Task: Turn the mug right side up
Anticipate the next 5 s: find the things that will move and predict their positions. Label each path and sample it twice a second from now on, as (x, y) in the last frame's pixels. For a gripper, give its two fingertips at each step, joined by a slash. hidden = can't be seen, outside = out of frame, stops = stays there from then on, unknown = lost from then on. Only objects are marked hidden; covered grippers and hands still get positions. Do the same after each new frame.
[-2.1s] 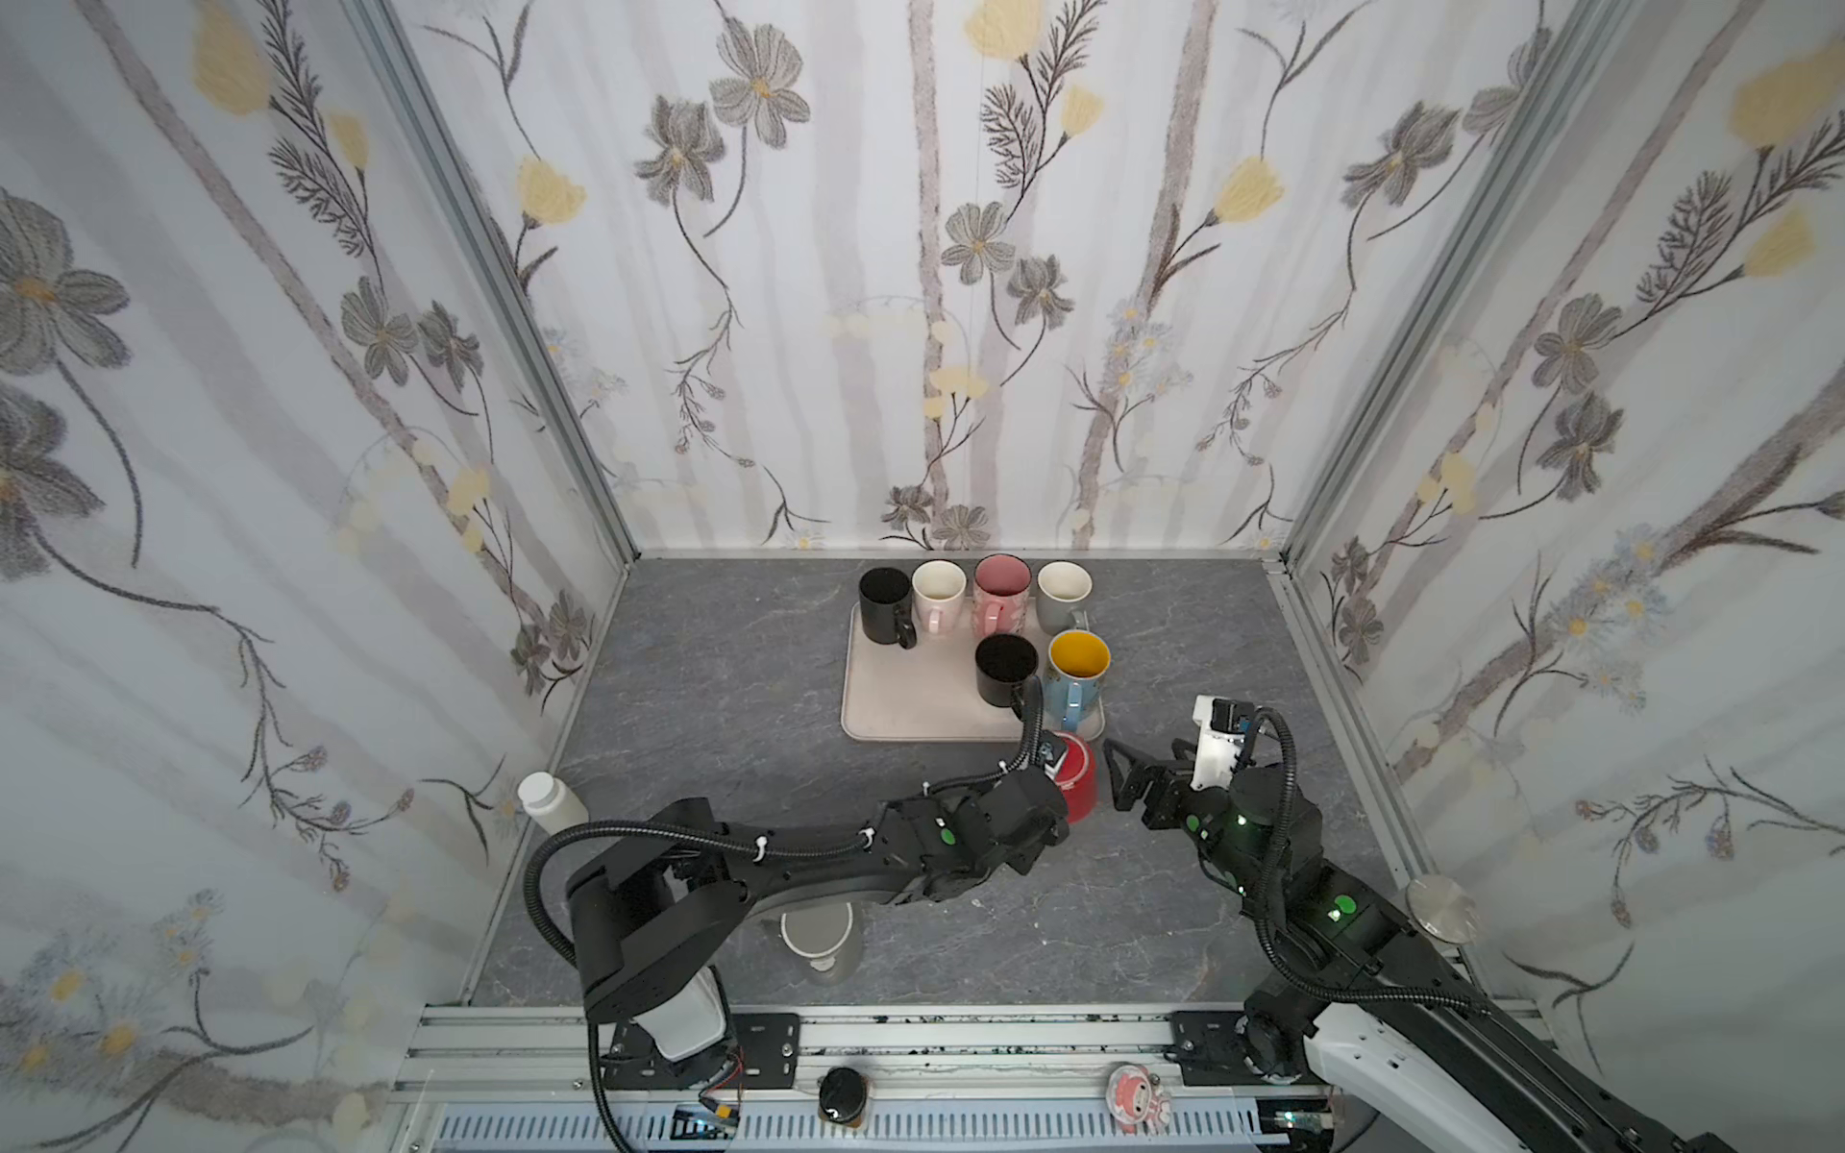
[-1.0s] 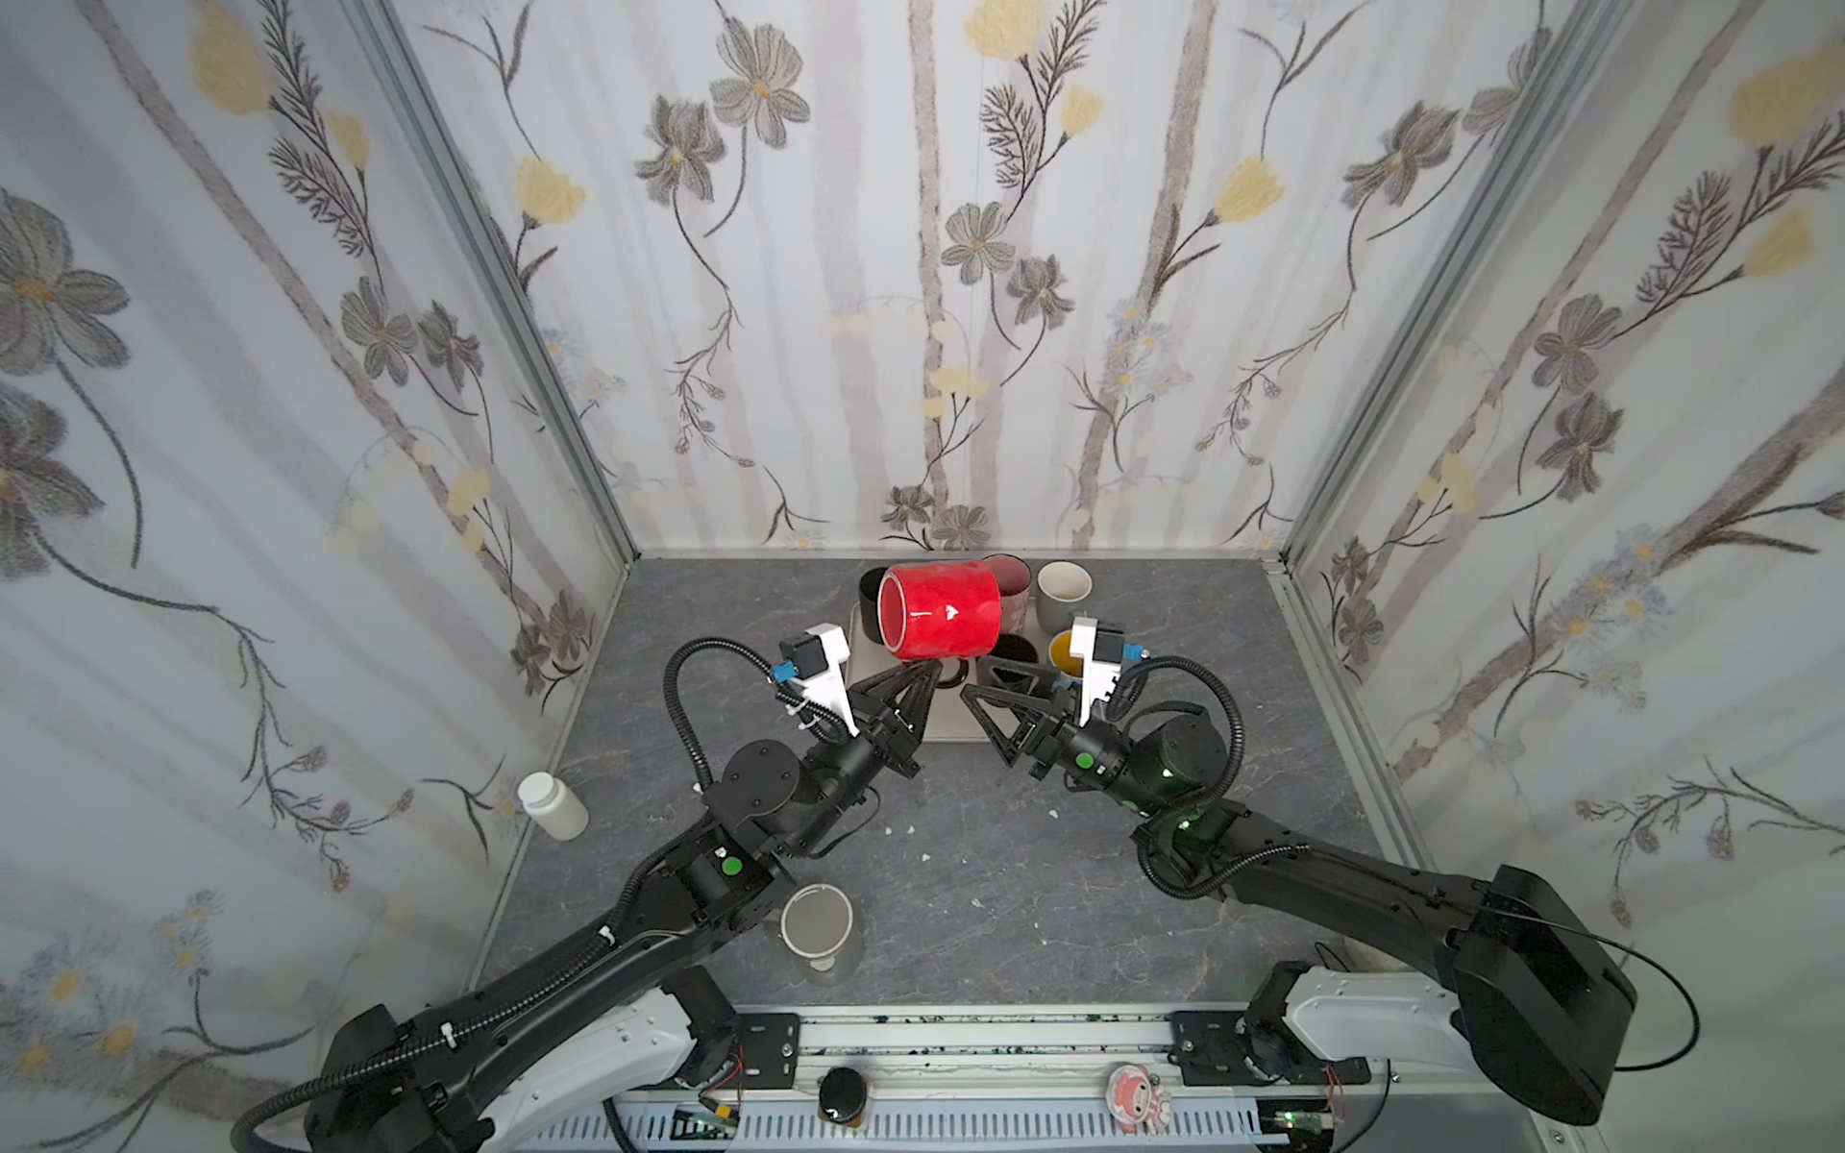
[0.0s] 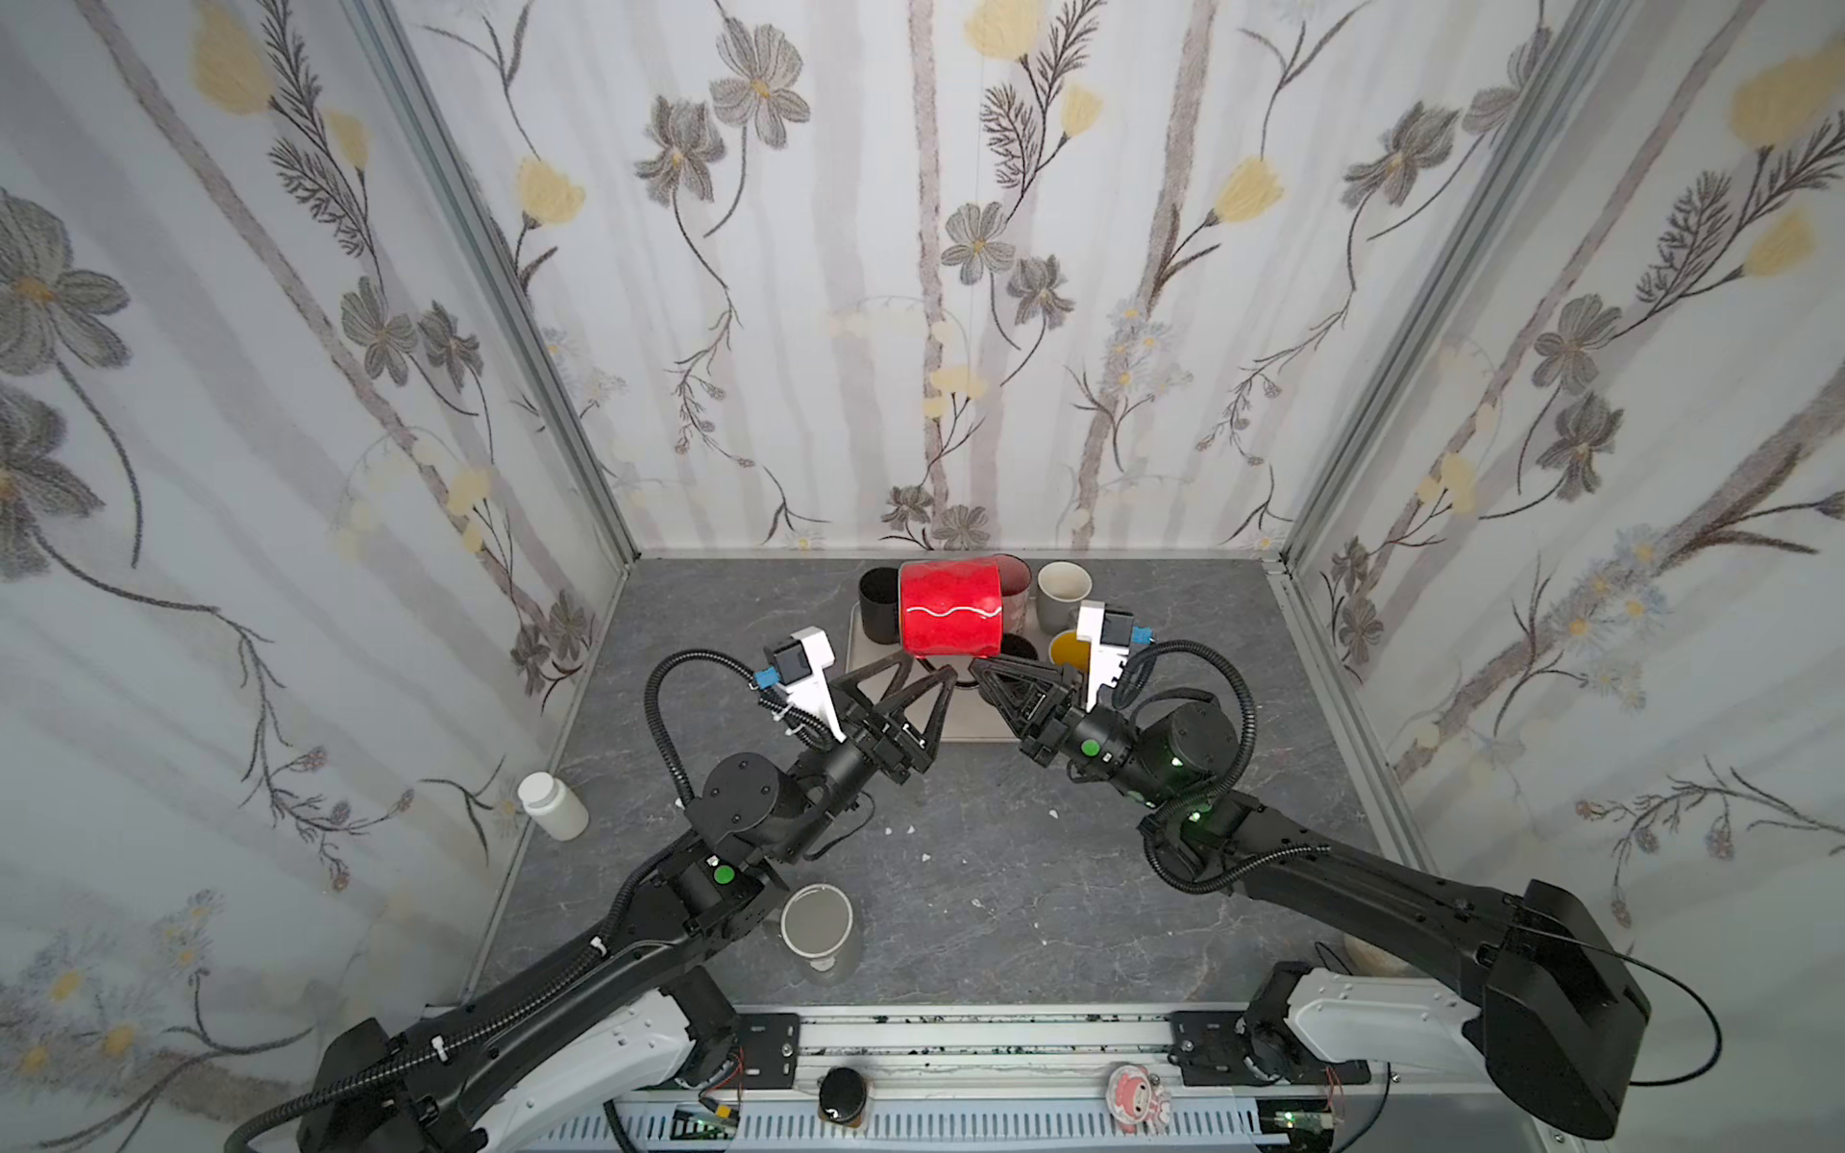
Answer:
red mug: (951, 611) (934, 628) (940, 656) (946, 683) stops
grey mug: (819, 928) (819, 928) (819, 928) (819, 928) (819, 928) (819, 928) (819, 928) (820, 925) (822, 922) (908, 856) (943, 865)
left gripper: (908, 657)/(951, 672) (813, 692)/(876, 689) (796, 700)/(861, 695) (778, 709)/(845, 700) (780, 711)/(848, 702) (757, 713)/(825, 699) (723, 715)/(789, 692) (713, 719)/(781, 695) (703, 724)/(773, 698) (724, 724)/(796, 700) (761, 729)/(833, 712)
right gripper: (969, 669)/(980, 660) (954, 677)/(966, 666) (944, 695)/(957, 686) (934, 712)/(949, 706) (932, 713)/(960, 707) (886, 788)/(930, 793) (815, 907)/(872, 927) (807, 929)/(844, 916) (799, 951)/(816, 905) (885, 882)/(920, 839) (920, 891)/(957, 847)

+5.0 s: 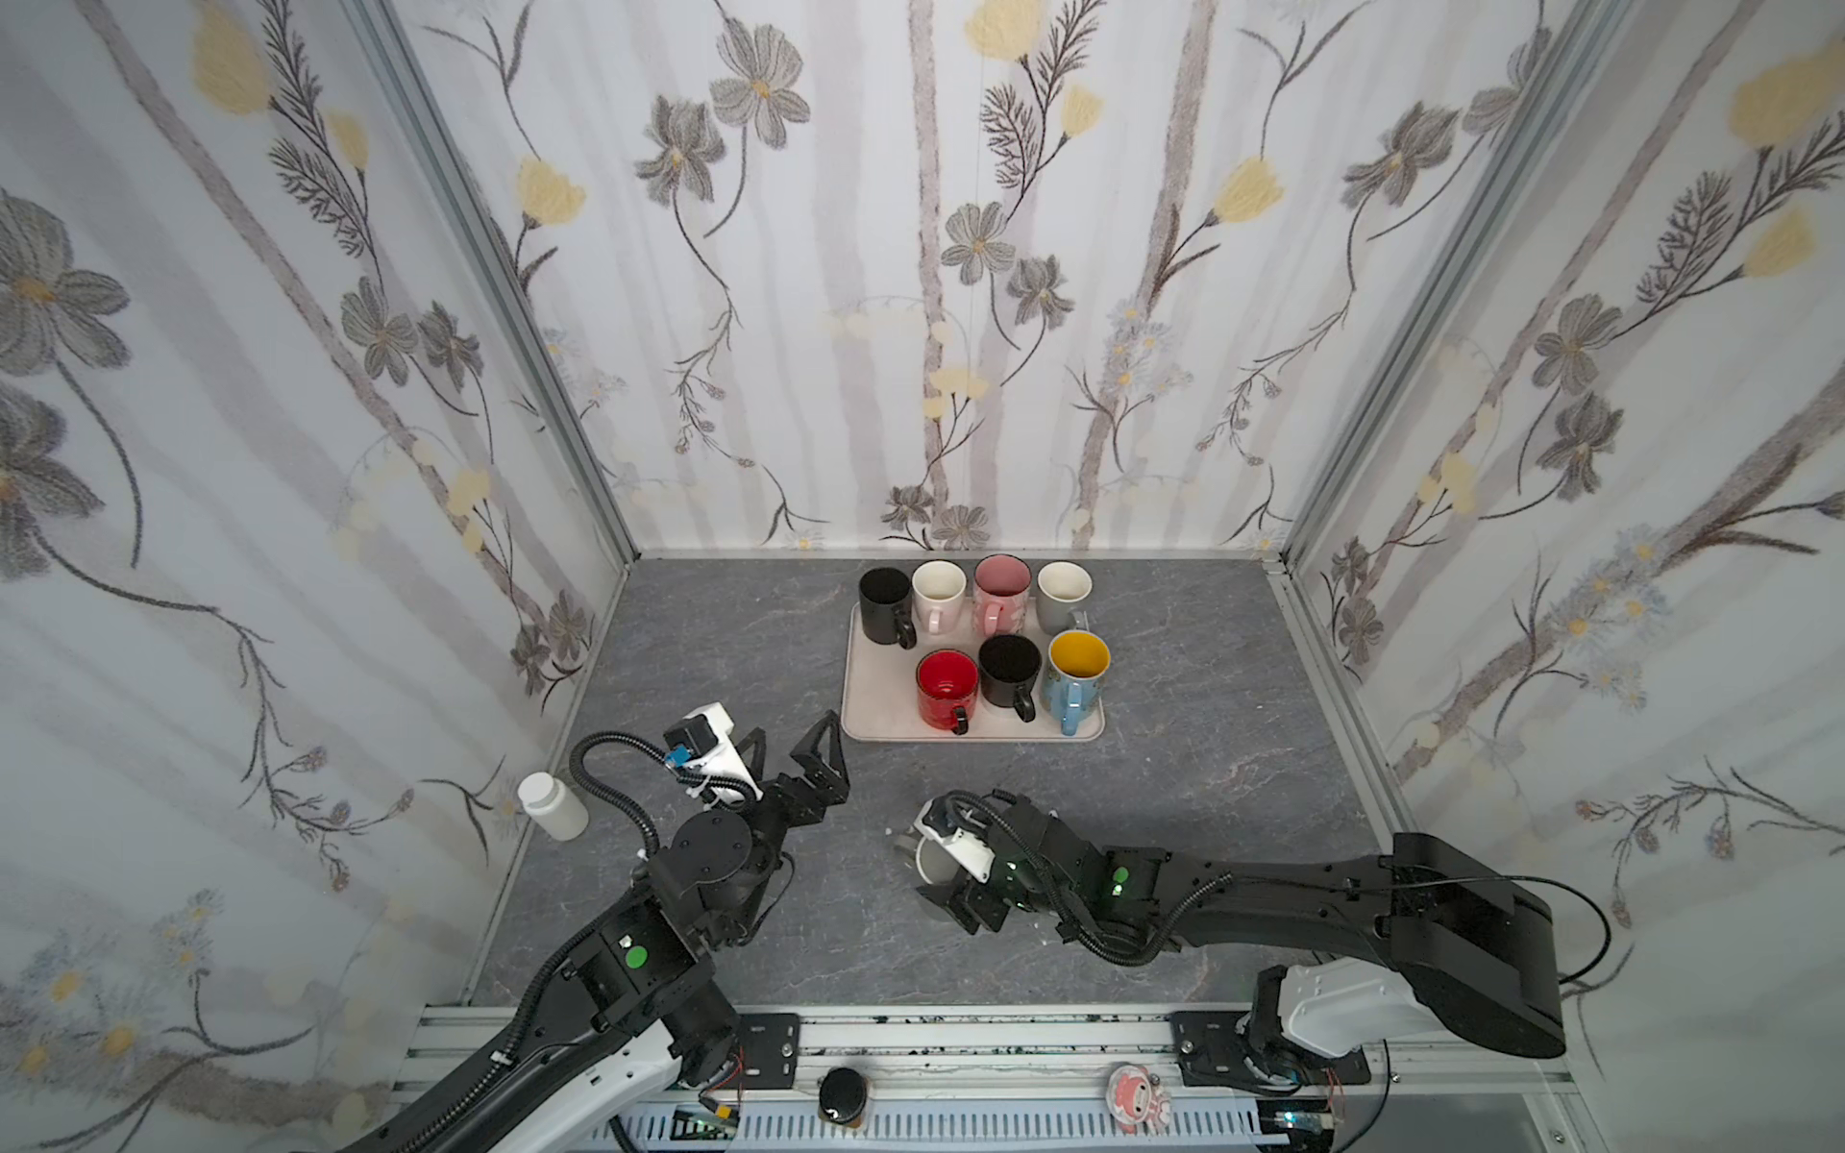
grey mug: (943, 865) (954, 862) (984, 827) (995, 813) (997, 824) (1020, 871) (1020, 871) (1024, 876) (1030, 891) (1029, 884) (1013, 856)
left gripper: (761, 729)/(833, 712) (793, 741)/(865, 726) (889, 768)/(919, 758) (963, 793)/(983, 801) (977, 813)/(1003, 824) (983, 853)/(1003, 862) (966, 827)/(992, 833) (921, 795)/(951, 785) (894, 790)/(932, 775) (887, 793)/(925, 777) (906, 799)/(943, 791)
right gripper: (920, 891)/(957, 847) (937, 894)/(974, 853) (1003, 866)/(1025, 834) (1067, 868)/(1052, 816) (1075, 859)/(1058, 804) (1081, 856)/(1064, 801) (1078, 879)/(1052, 830) (1040, 871)/(1060, 862) (1038, 876)/(1055, 862) (1048, 932)/(1064, 909) (1044, 880)/(1056, 859)

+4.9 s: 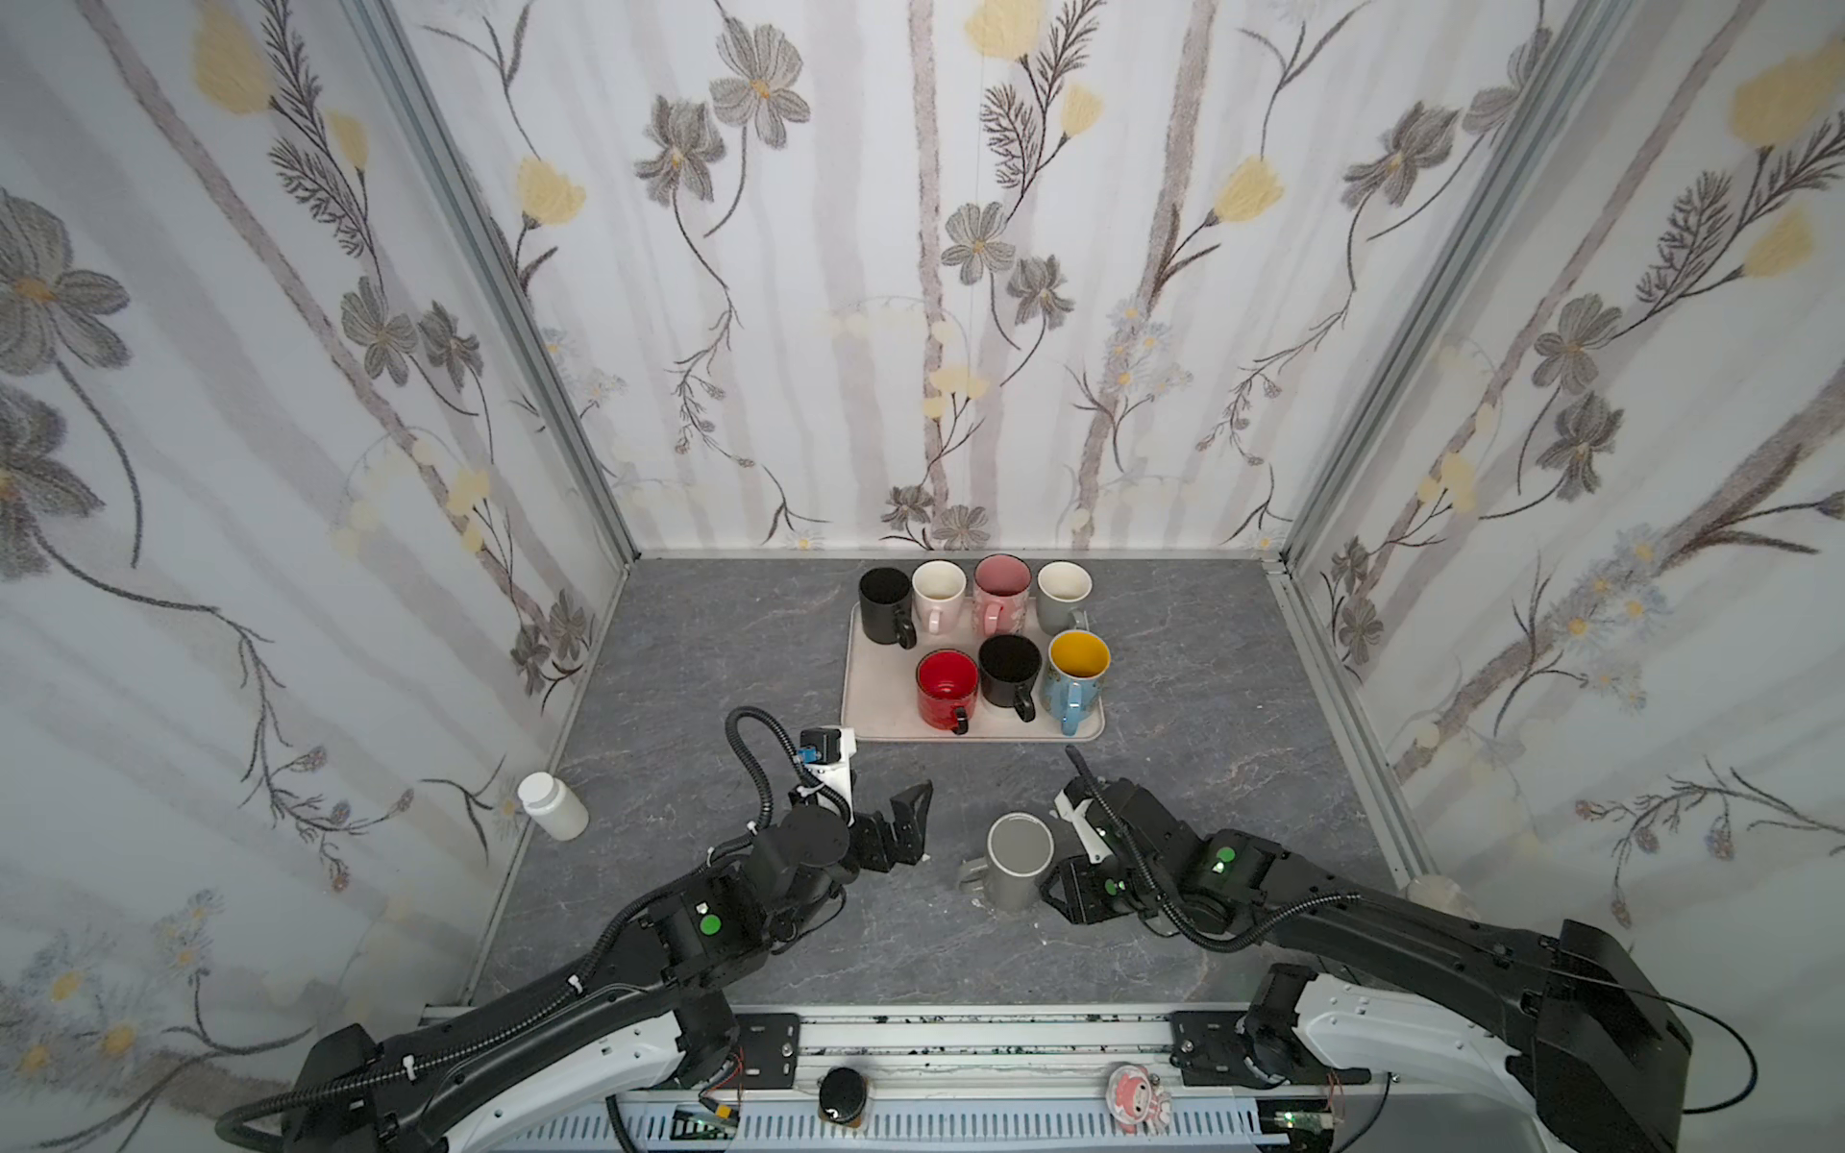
grey mug: (1015, 859) (1004, 843) (1003, 842) (1006, 842) (1018, 839) (1015, 814) (1003, 758) (957, 646) (986, 637) stops
left gripper: (894, 796)/(934, 784) (956, 812)/(980, 819) (966, 853)/(983, 868) (971, 851)/(986, 865) (995, 853)/(1009, 865) (1003, 837)/(1017, 849) (972, 793)/(986, 801) (937, 695)/(954, 700) (966, 686)/(980, 692) (963, 684)/(985, 694) (917, 667)/(968, 687)
right gripper: (1044, 891)/(1055, 868) (1046, 839)/(1061, 824) (1055, 830)/(1072, 822) (1058, 830)/(1075, 822) (1067, 833)/(1084, 822) (1069, 825)/(1089, 819) (1055, 784)/(1090, 773) (1015, 741)/(1032, 726) (992, 709)/(1018, 695) (996, 696)/(1010, 688) (1001, 691)/(1016, 685)

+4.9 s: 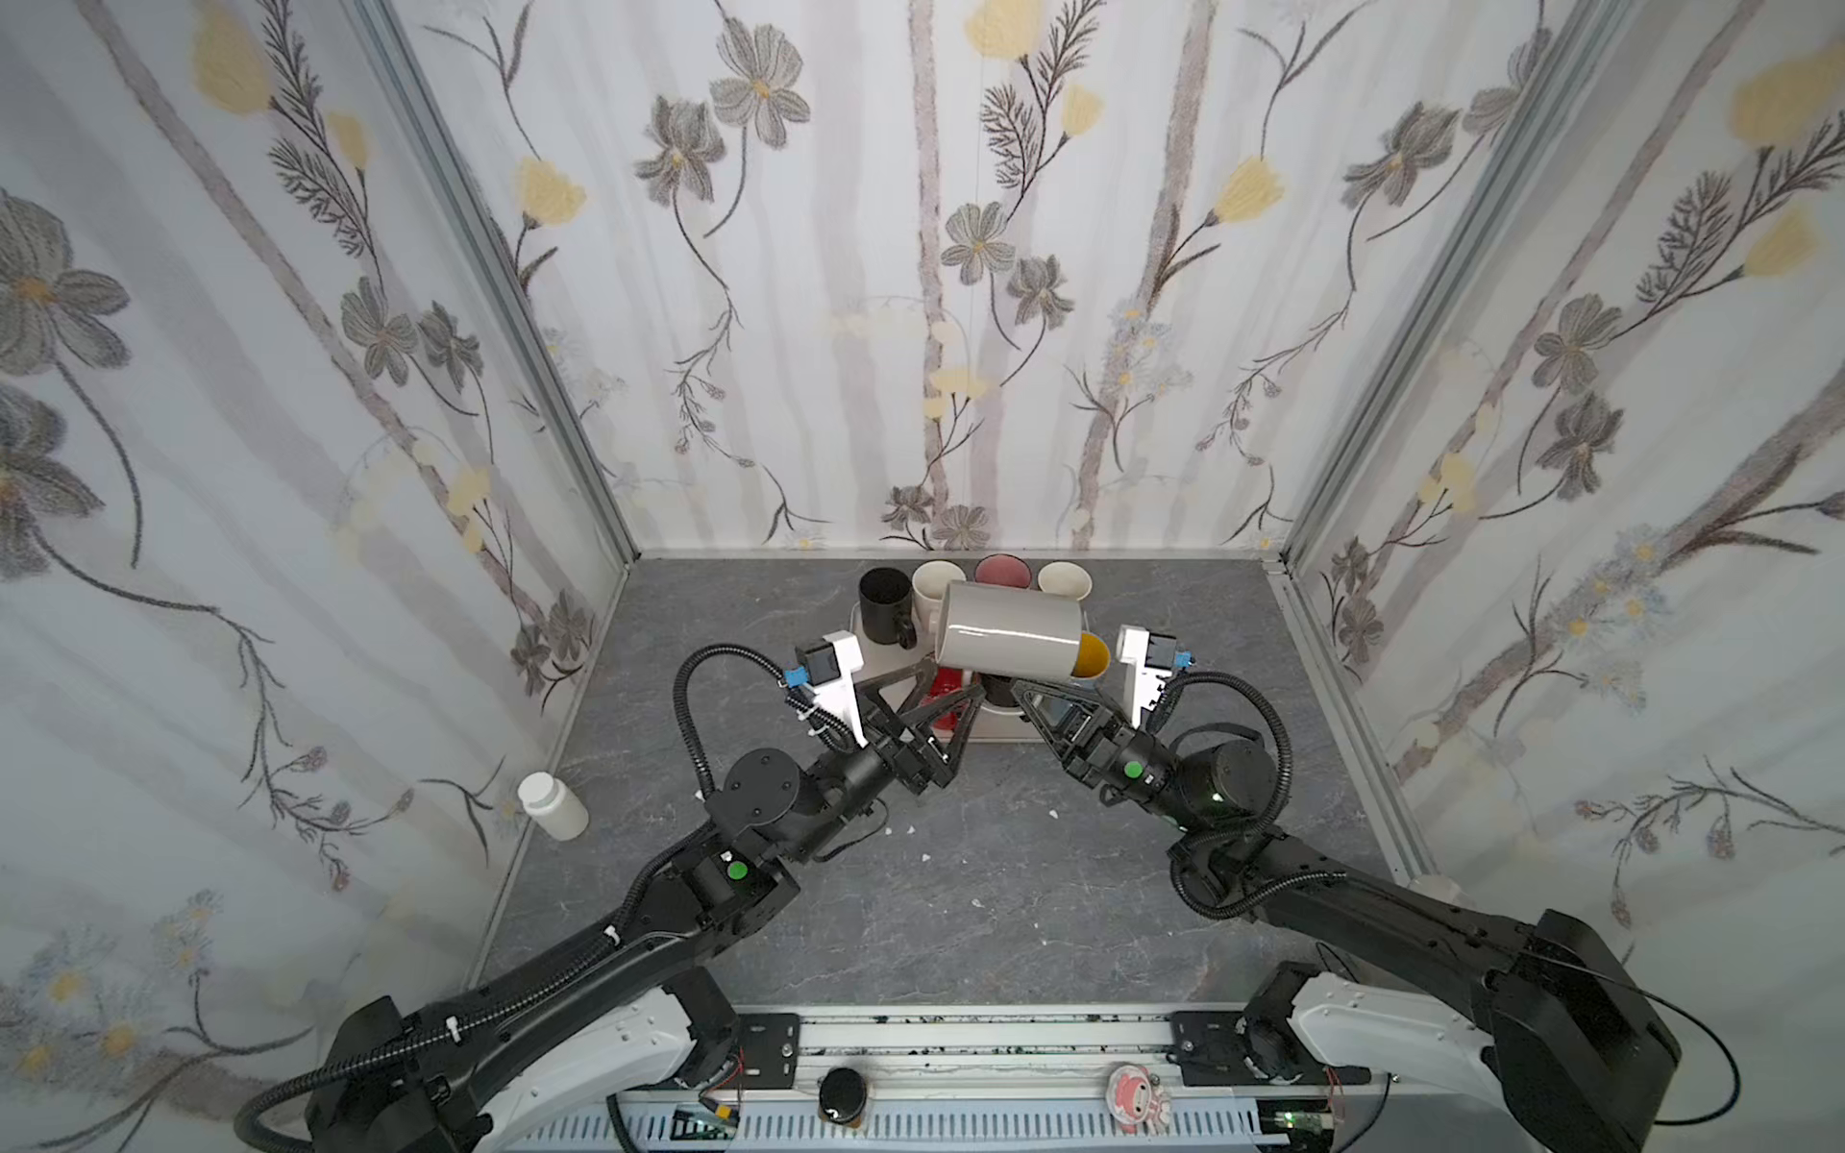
grey mug: (1009, 631) (957, 653) (905, 676) (873, 691) stops
left gripper: (931, 666)/(980, 689) (861, 670)/(920, 680) (791, 675)/(860, 671) (749, 679)/(826, 668) (752, 683)/(830, 671) (831, 672)/(858, 653) (786, 657)/(798, 635) (747, 685)/(770, 670) (733, 693)/(764, 677) (730, 708)/(766, 693) (718, 705)/(758, 691)
right gripper: (1012, 689)/(1026, 683) (959, 699)/(973, 693) (905, 709)/(920, 703) (872, 717)/(888, 711) (868, 715)/(900, 710) (935, 699)/(971, 695) (1044, 683)/(1083, 706) (1111, 680)/(1151, 707) (1183, 683)/(1223, 709) (1226, 690)/(1267, 716) (1220, 701)/(1260, 725)

